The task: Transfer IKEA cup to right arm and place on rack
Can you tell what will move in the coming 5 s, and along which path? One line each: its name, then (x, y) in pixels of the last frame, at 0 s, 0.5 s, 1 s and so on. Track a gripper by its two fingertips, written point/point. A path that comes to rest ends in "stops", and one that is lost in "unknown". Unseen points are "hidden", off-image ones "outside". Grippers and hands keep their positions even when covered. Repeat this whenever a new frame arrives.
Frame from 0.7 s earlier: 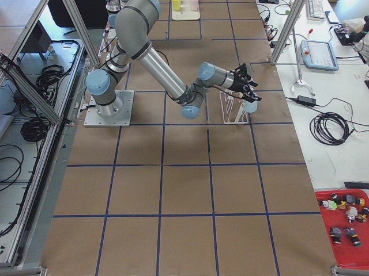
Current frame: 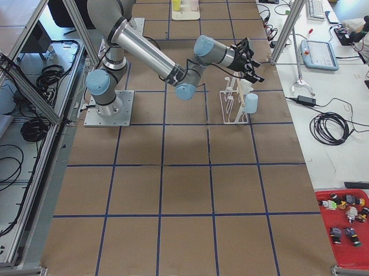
robot's right gripper: (260, 67)/(264, 80) (249, 55)/(252, 69) (230, 55)/(231, 69) (208, 50)/(207, 62) (198, 44)/(196, 55) (196, 38)/(195, 49) stops

